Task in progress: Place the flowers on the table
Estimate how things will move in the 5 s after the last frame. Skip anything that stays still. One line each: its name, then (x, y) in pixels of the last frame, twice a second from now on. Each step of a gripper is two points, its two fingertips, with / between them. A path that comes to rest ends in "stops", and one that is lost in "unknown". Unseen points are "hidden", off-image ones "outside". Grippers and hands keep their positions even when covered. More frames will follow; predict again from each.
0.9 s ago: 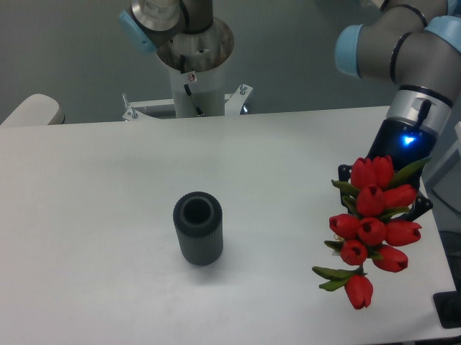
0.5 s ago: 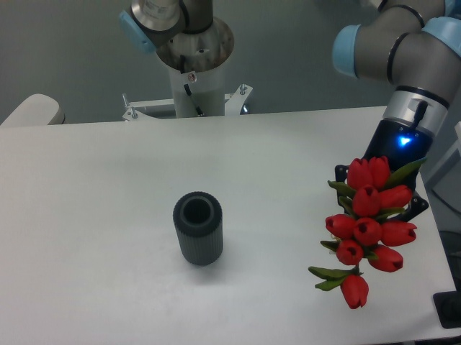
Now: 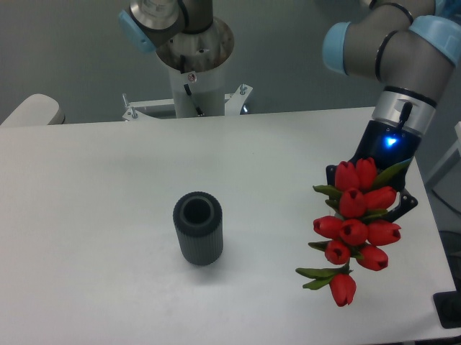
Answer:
red tulip bouquet: (354, 227) (326, 236) (301, 240) (308, 245) (310, 250) (310, 250) (294, 246) (290, 242) stops
gripper: (353, 245)/(334, 236) (342, 245)/(324, 238) (323, 233)/(309, 226) (332, 236)/(320, 229) (332, 247)/(320, 240) (330, 241)/(318, 233) (349, 248)/(315, 228) (360, 267)/(319, 245) (332, 285)/(284, 263) (323, 283)/(274, 259) (313, 284)/(264, 257)

